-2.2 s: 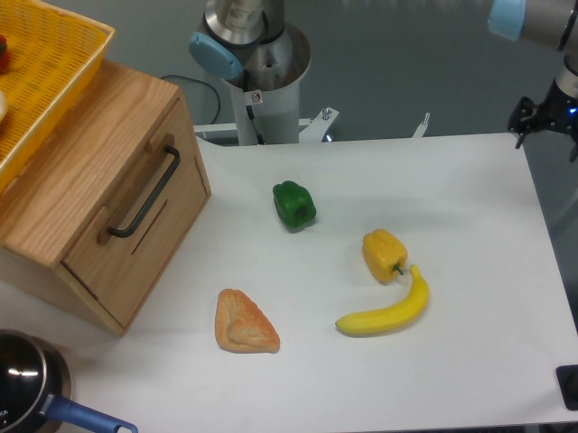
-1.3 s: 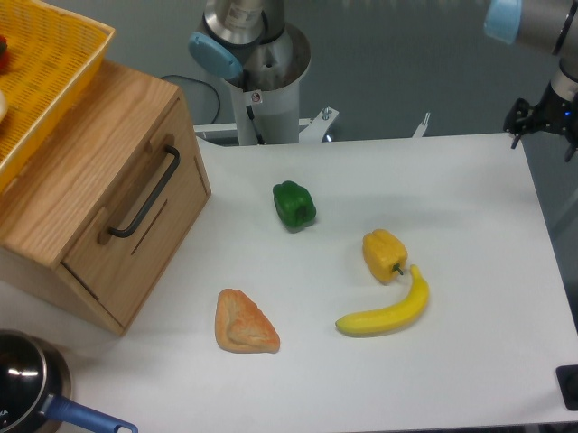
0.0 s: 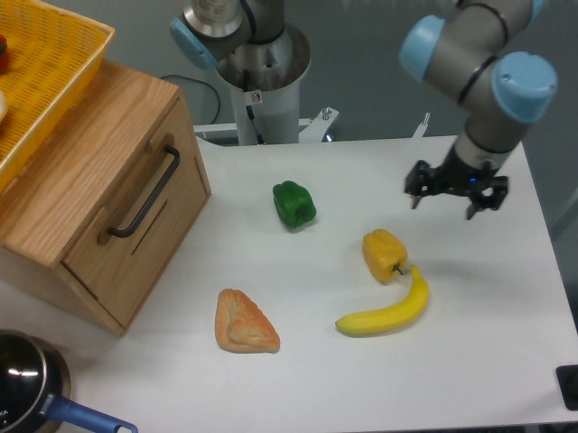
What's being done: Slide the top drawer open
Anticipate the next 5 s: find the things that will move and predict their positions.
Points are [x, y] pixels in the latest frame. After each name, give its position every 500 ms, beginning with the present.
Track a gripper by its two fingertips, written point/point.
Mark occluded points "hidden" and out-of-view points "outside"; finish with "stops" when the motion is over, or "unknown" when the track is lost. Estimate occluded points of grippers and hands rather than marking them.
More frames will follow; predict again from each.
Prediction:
gripper: [465, 215]/[415, 206] [403, 213]/[355, 201] [349, 221]/[300, 208] [286, 224]/[238, 205] [236, 229]/[189, 204] [225, 214]/[177, 187] [203, 194]/[155, 165] [200, 195]/[152, 166] [201, 198]/[153, 169] [202, 202]/[155, 174] [202, 204]/[155, 176]

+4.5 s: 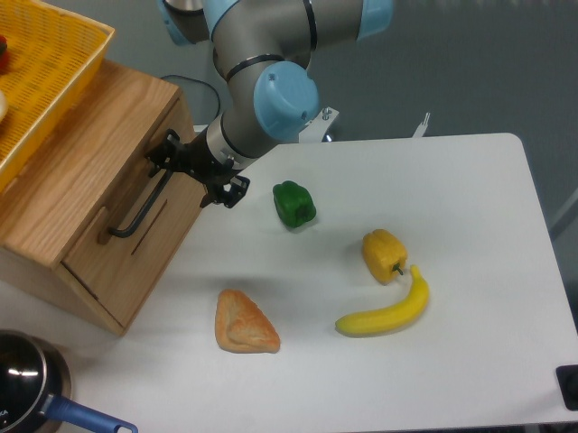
wooden drawer with black handle: [108, 193] [108, 193] [108, 193] [112, 195] [116, 197] [127, 201] [136, 204] [145, 209] [152, 212] [158, 215] [161, 216]
gripper: [202, 202]/[155, 174] [202, 204]/[155, 176] [204, 206]/[158, 179] [208, 207]/[162, 180] [215, 208]/[168, 182] [223, 211]/[177, 186] [235, 212]/[190, 187] [246, 212]/[200, 188] [255, 212]/[209, 189] [263, 212]/[217, 190] [266, 212]/[220, 190]

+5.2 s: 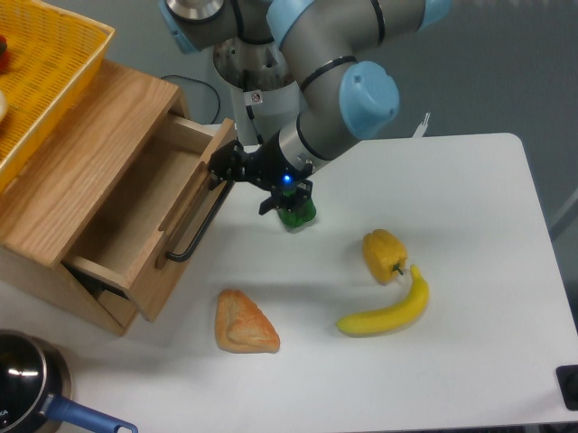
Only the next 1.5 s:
gripper: [261, 209]/[215, 187] [250, 194]/[201, 169] [298, 193]/[246, 170] [389, 175]/[335, 161]

